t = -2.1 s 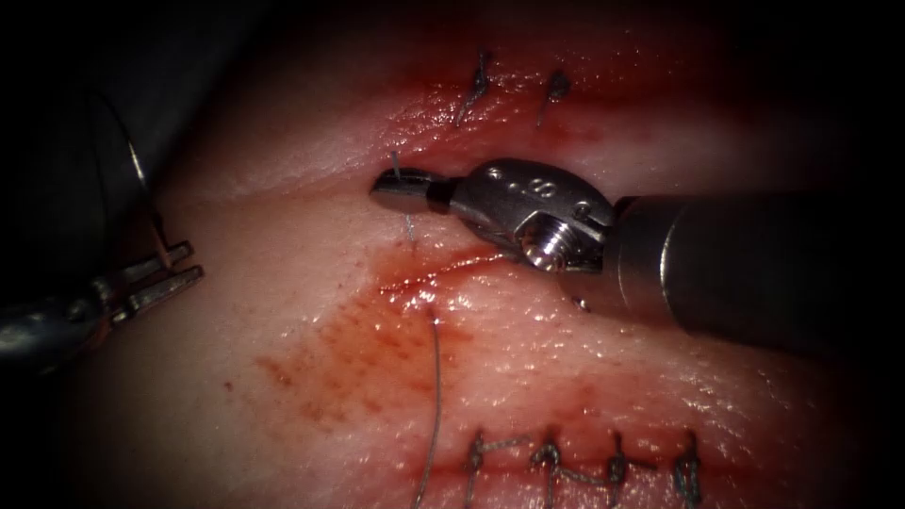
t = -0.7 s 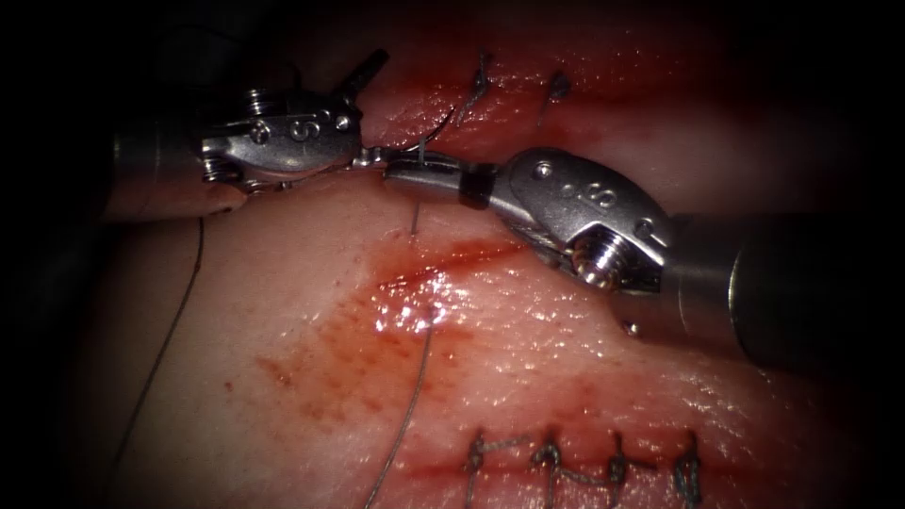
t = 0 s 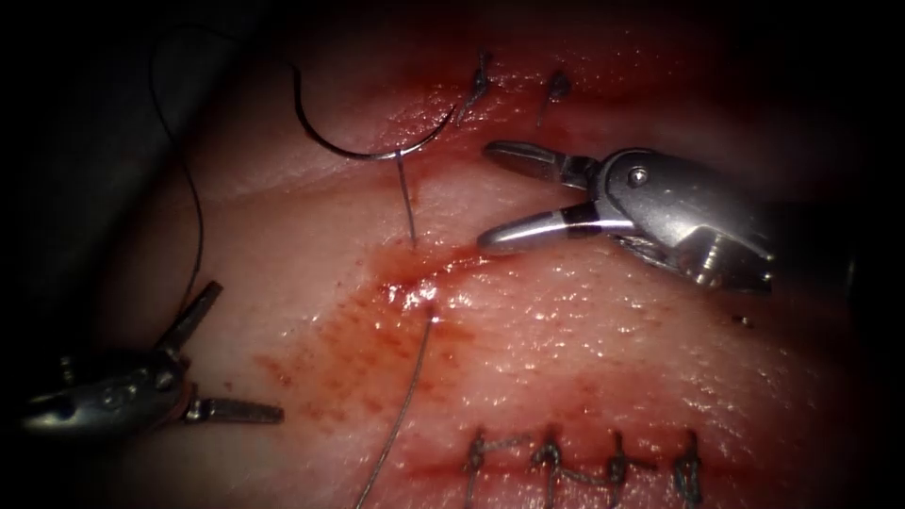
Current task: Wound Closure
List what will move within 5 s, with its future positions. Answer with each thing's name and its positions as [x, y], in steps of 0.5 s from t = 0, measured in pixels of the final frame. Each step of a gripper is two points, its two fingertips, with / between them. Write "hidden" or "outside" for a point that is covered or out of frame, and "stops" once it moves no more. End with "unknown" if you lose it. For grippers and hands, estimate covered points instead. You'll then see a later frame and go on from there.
dark suture thread: [276, 283] [276, 283] [274, 283] [273, 283] [271, 283] [271, 286] [275, 289] [273, 286] [271, 279] [271, 274] [271, 255]
left gripper: [218, 284]/[283, 416] [314, 400]/[322, 507] [330, 396]/[337, 475] [347, 392]/[351, 441] [363, 387]/[365, 407] [389, 324]/[393, 344] [384, 278]/[414, 360] [328, 305]/[386, 441] [283, 362]/[344, 495] [269, 407]/[315, 502] [240, 376]/[267, 431]
right gripper: [484, 150]/[478, 242] [502, 165]/[492, 250] [493, 187]/[488, 276] [483, 208]/[485, 302] [474, 229]/[481, 328] [451, 256]/[470, 359] [455, 269]/[461, 313] [460, 254]/[461, 274] [468, 227]/[468, 246] [477, 205]/[477, 223] [476, 210]/[481, 263]

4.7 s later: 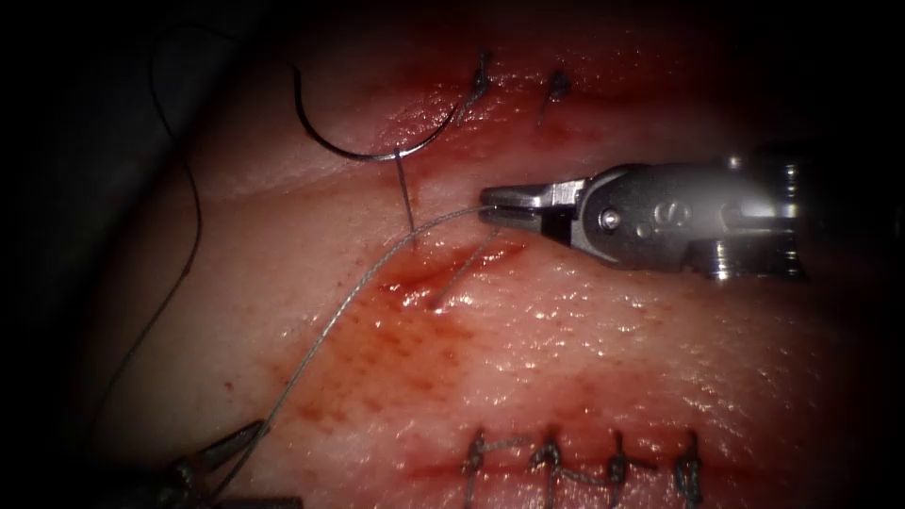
dark suture thread: [271, 271] [271, 244] [295, 228] [321, 217] [354, 205] [393, 208] [386, 234] [379, 260] [375, 276] [375, 278] [380, 271]
left gripper: [263, 426]/[303, 505] [225, 344]/[243, 382] [202, 295]/[211, 315] [197, 267]/[206, 288] [243, 231]/[254, 251] [306, 213]/[317, 231] [303, 241]/[315, 260] [300, 269]/[313, 289] [309, 263]/[321, 285] [336, 208]/[344, 229] [346, 184]/[353, 203]
right gripper: [481, 197]/[481, 213] [473, 219]/[482, 296] [501, 192]/[506, 254] [481, 170]/[480, 190] [377, 208]/[379, 227] [334, 229]/[336, 259] [329, 211]/[328, 268] [324, 193]/[319, 276] [322, 213]/[327, 309] [325, 291]/[361, 377] [332, 318]/[370, 388]

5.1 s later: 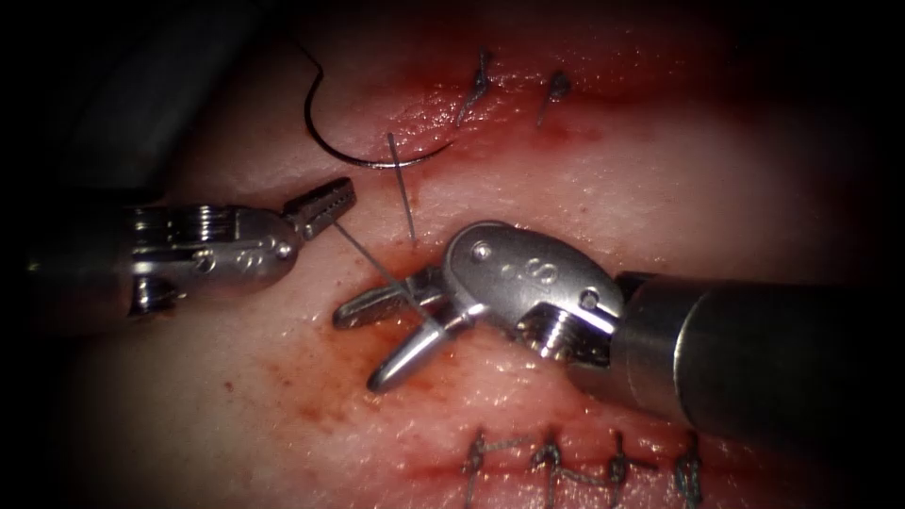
dark suture thread: [382, 269] [384, 264] [387, 259] [389, 253] [392, 243] [395, 234] [395, 228] [376, 199] [371, 174] [382, 178] [390, 191]
left gripper: [348, 181]/[353, 199] [358, 213]/[364, 231] [369, 246]/[375, 263] [379, 270]/[384, 287] [385, 264]/[390, 281] [391, 258]/[396, 275] [356, 226]/[363, 244] [292, 103]/[300, 118] [287, 16]/[296, 29] [308, 0]/[319, 5] [313, 0]/[324, 0]
right gripper: [334, 321]/[371, 387] [347, 271]/[362, 337] [360, 221]/[353, 287] [372, 178]/[350, 240] [382, 162]/[365, 204] [392, 146]/[381, 167] [390, 158]/[382, 172] [397, 219]/[388, 234] [406, 264]/[398, 279] [426, 292]/[417, 308] [433, 315]/[423, 331]

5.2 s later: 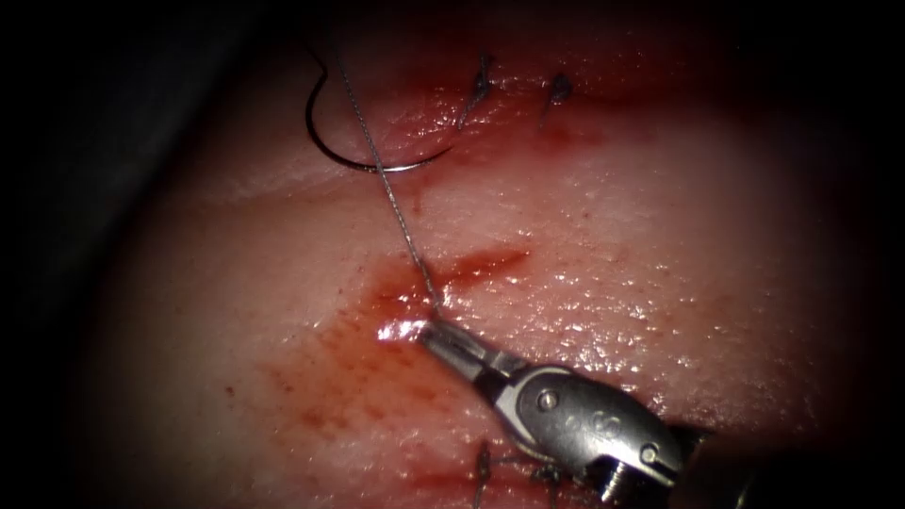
dark suture thread: [392, 195] [392, 208] [394, 216] [397, 225] [399, 222] [402, 227] [406, 243] [408, 257] [408, 271] [405, 283] [401, 283]
left gripper: [312, 0]/[324, 0] [314, 0]/[325, 0] [309, 5]/[319, 12] [304, 10]/[314, 24] [316, 106]/[325, 125] [330, 196]/[340, 218] [343, 221]/[353, 243] [360, 210]/[369, 233] [372, 202]/[381, 224] [365, 201]/[374, 224] [355, 212]/[363, 234]
right gripper: [430, 322]/[420, 338] [423, 338]/[413, 355] [422, 343]/[398, 393] [420, 348]/[383, 431] [425, 274]/[395, 361] [400, 196]/[384, 254] [364, 195]/[363, 212] [383, 273]/[390, 289] [396, 344]/[414, 362] [382, 375]/[425, 407] [371, 365]/[422, 401]

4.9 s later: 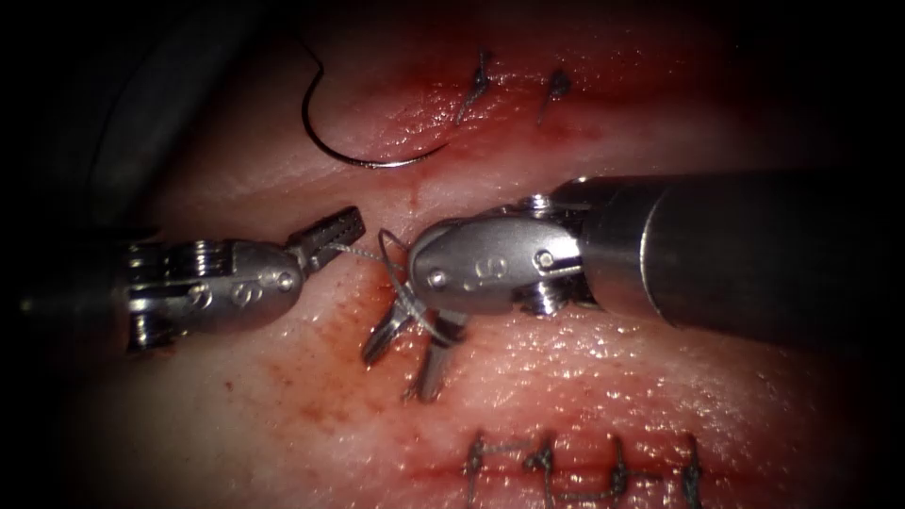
dark suture thread: [402, 283] [398, 286] [362, 293] [318, 310] [297, 312] [285, 303] [273, 294] [269, 290] [269, 290] [269, 290] [301, 277]
left gripper: [355, 208]/[363, 230] [354, 227]/[362, 250] [359, 286]/[367, 308] [345, 366]/[354, 387] outside outside outside outside outside outside outside
right gripper: [366, 361]/[424, 400] [388, 385]/[414, 403] [393, 353]/[407, 364] [396, 290]/[409, 302] [396, 258]/[408, 271] [390, 245]/[401, 257] [383, 231]/[394, 244] [376, 224]/[387, 237] [370, 221]/[380, 235] [363, 217]/[373, 232] [375, 211]/[383, 229]

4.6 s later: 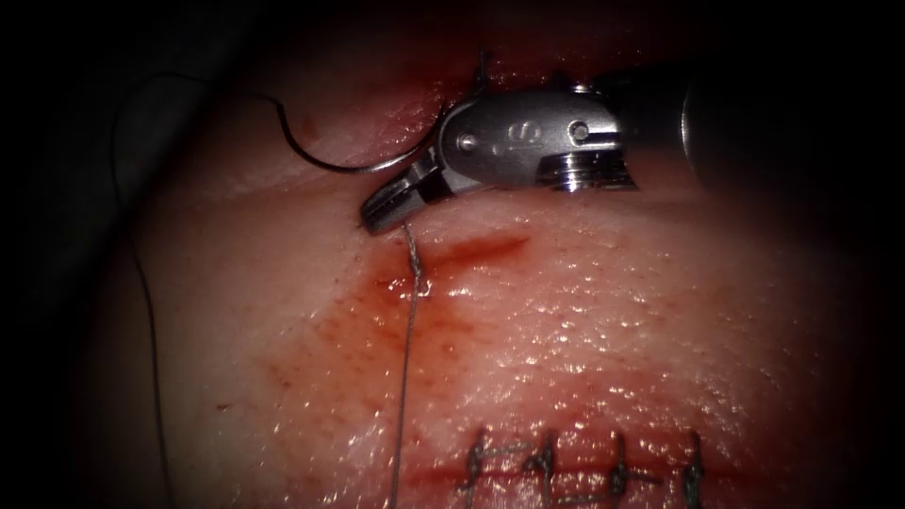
curved suture needle: [348, 154] [349, 156] [350, 158] [348, 161] [334, 171] [330, 176] [329, 176] hidden hidden hidden hidden
dark suture thread: [269, 290] [309, 274] [340, 259] [336, 247] [361, 228] [386, 230] [387, 233] [391, 240] [406, 252] [421, 264] [407, 230]
left gripper: outside outside [296, 271]/[299, 296] [271, 224]/[274, 248] [277, 171]/[280, 194] [328, 197]/[335, 218] [372, 253]/[381, 273] [391, 286]/[401, 306] [402, 301]/[411, 320] [413, 315]/[421, 335] [342, 219]/[349, 240]
right gripper: [362, 216]/[372, 232] [378, 210]/[385, 228] [372, 211]/[376, 231] [274, 241]/[277, 260] [264, 268]/[271, 288] [289, 245]/[291, 266] [330, 188]/[317, 221] [360, 167]/[343, 201] [378, 180]/[367, 203] [396, 192]/[392, 204] [409, 181]/[404, 195]

